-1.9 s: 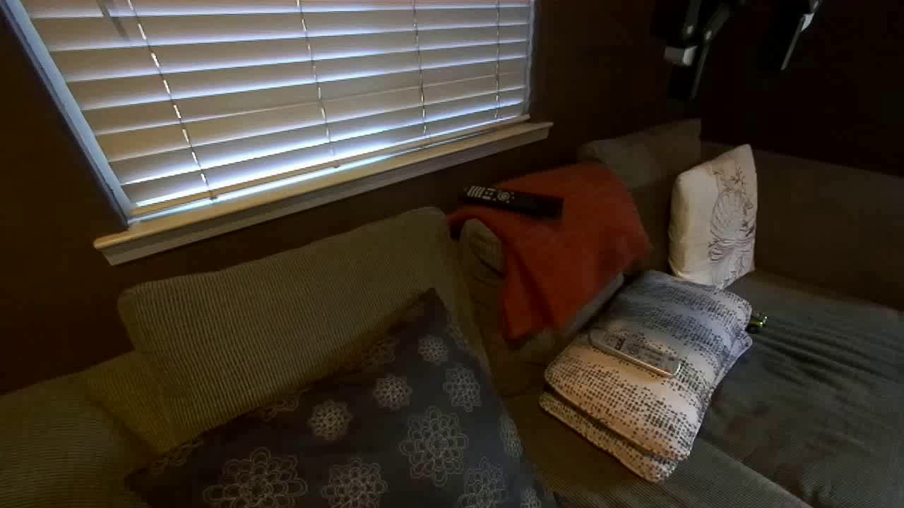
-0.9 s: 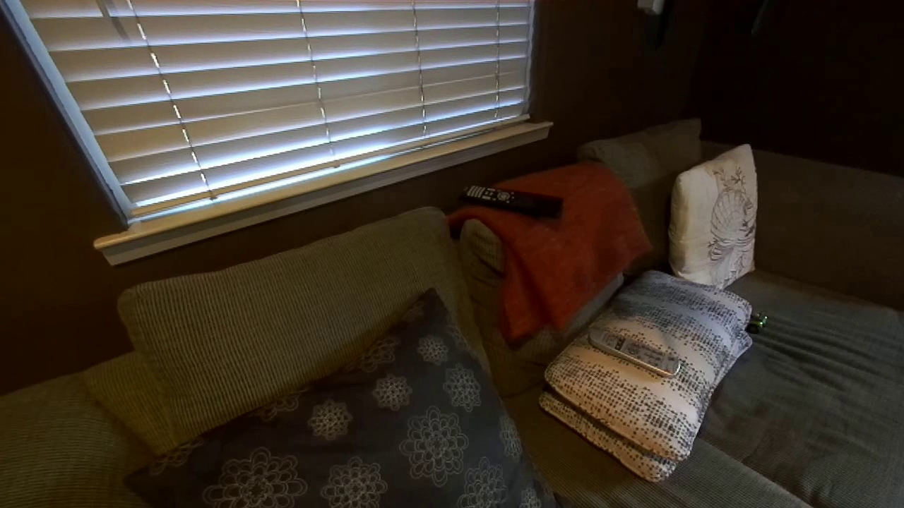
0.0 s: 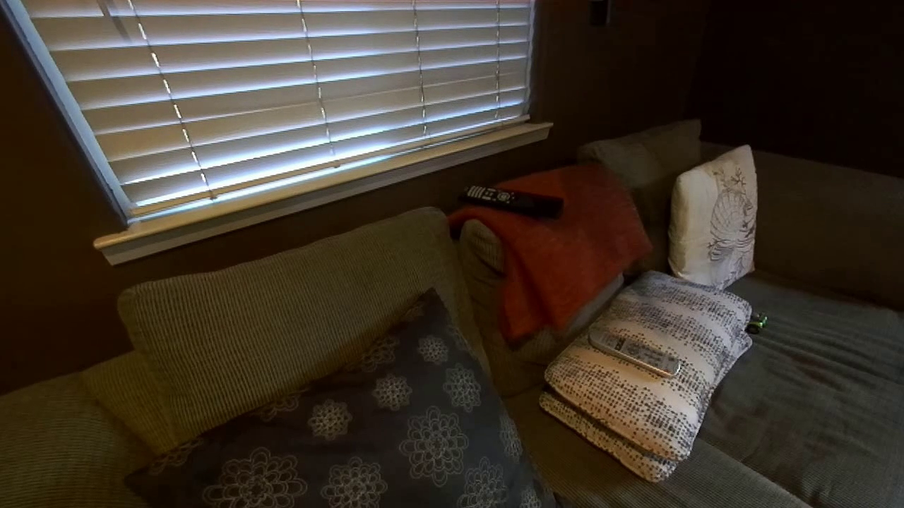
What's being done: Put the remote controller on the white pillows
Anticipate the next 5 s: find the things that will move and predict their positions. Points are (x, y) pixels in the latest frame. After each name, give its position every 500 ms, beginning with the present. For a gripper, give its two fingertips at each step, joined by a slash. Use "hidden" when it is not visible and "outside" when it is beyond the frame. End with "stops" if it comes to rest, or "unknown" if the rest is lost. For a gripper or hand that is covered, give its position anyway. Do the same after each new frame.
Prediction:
gripper: outside/(603, 19) outside/(602, 20) (650, 10)/(600, 33) (608, 33)/(573, 53) (587, 65)/(560, 82) (581, 73)/(553, 89) (566, 88)/(541, 109) (554, 114)/(532, 135) (550, 131)/(529, 150) (539, 145)/(518, 165) (535, 158)/(515, 178)

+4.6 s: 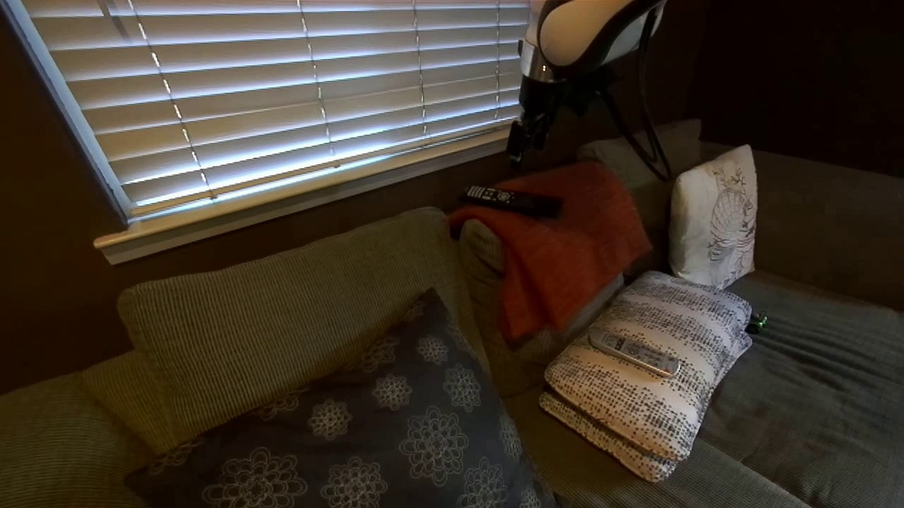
black remote controller: (511, 200) (511, 200) (511, 200) (511, 200) (511, 200) (509, 199) (501, 199) (486, 205) (475, 207) stops
gripper: (538, 148)/(517, 168) (535, 161)/(515, 180) (535, 175)/(515, 195) (531, 184)/(511, 204) (527, 192)/(508, 211) (520, 196)/(507, 210) (514, 180)/(500, 193) (521, 161)/(505, 173) (526, 173)/(505, 190) (523, 177)/(504, 195) (512, 173)/(494, 191)

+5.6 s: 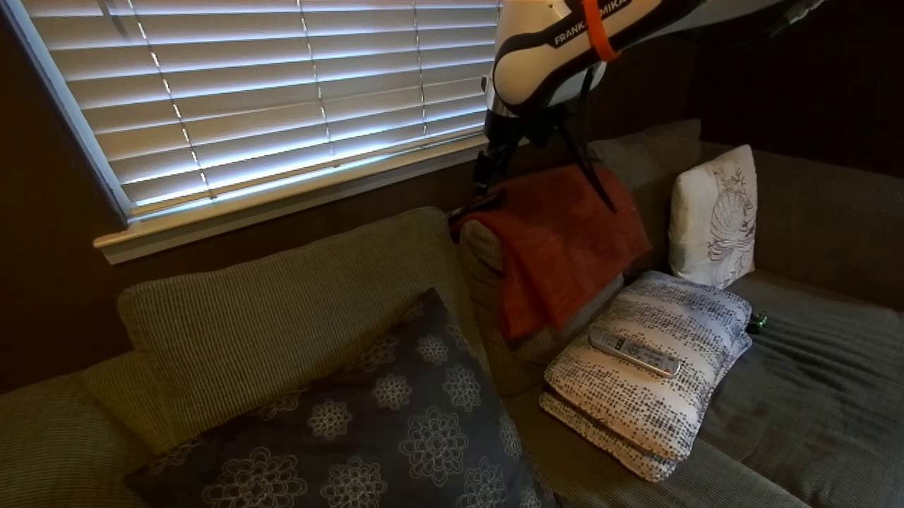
gripper: (501, 175)/(483, 194) (498, 181)/(480, 200) (500, 191)/(482, 210) (504, 197)/(486, 216) (500, 194)/(482, 213) (494, 197)/(476, 216) (493, 197)/(474, 216) (488, 192)/(468, 210) (488, 196)/(470, 213) stops

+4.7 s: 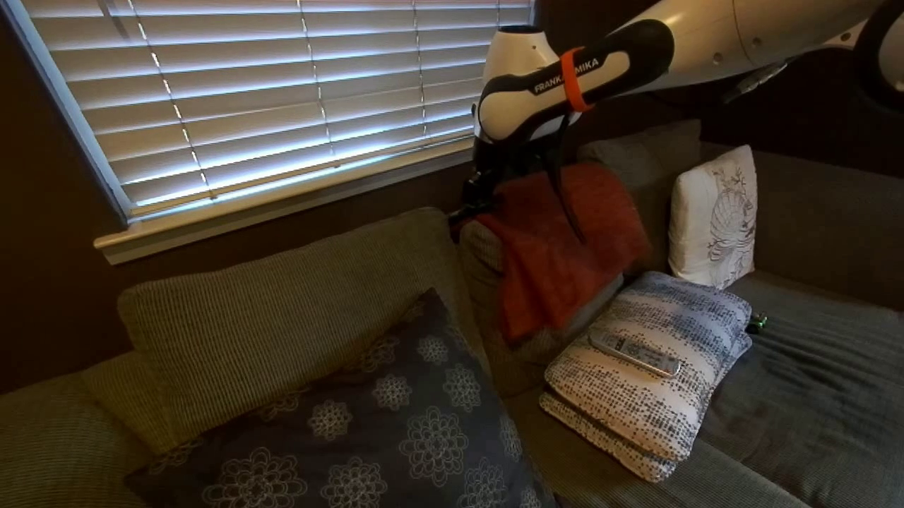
black remote controller: (472, 209) (469, 209) (477, 209) (485, 210) (494, 209) (511, 201) (525, 195) (541, 188) (567, 177) (599, 169) (629, 181)
gripper: (486, 200)/(473, 213) (483, 199)/(468, 211) (489, 196)/(472, 208) (504, 195)/(486, 205) (519, 194)/(502, 205) (537, 189)/(519, 199) (560, 182)/(541, 191) (564, 177)/(544, 185) (588, 164)/(565, 168) (629, 162)/(602, 163) (659, 174)/(630, 174)

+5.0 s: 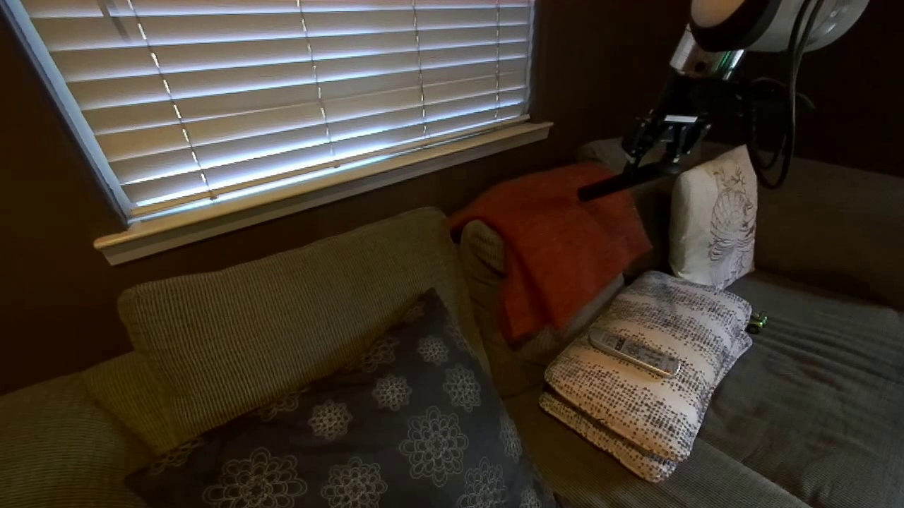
black remote controller: (629, 181) (643, 206) (664, 220) (682, 233) (684, 240) (689, 263) (683, 266) (677, 270) (672, 278) (668, 291) (667, 295)
gripper: (659, 174)/(630, 174) (673, 198)/(647, 201) (694, 209)/(677, 216) (712, 219)/(702, 229) (711, 221)/(701, 231) (720, 249)/(711, 260) (708, 259)/(700, 270) (703, 259)/(697, 271) (695, 261)/(689, 273) (694, 258)/(687, 273) (698, 250)/(689, 267)

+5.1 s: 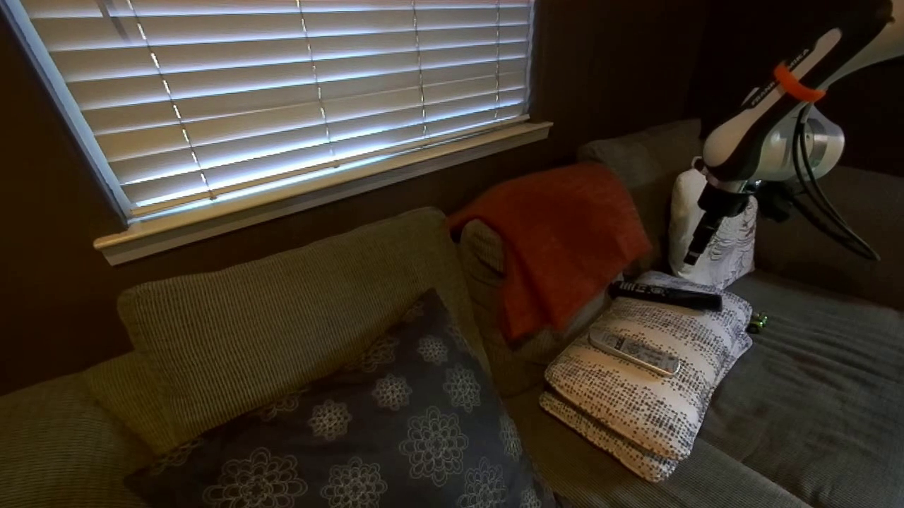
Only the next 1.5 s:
gripper: (698, 247)/(690, 264) (710, 232)/(702, 250) (720, 209)/(708, 228) (720, 196)/(706, 214)

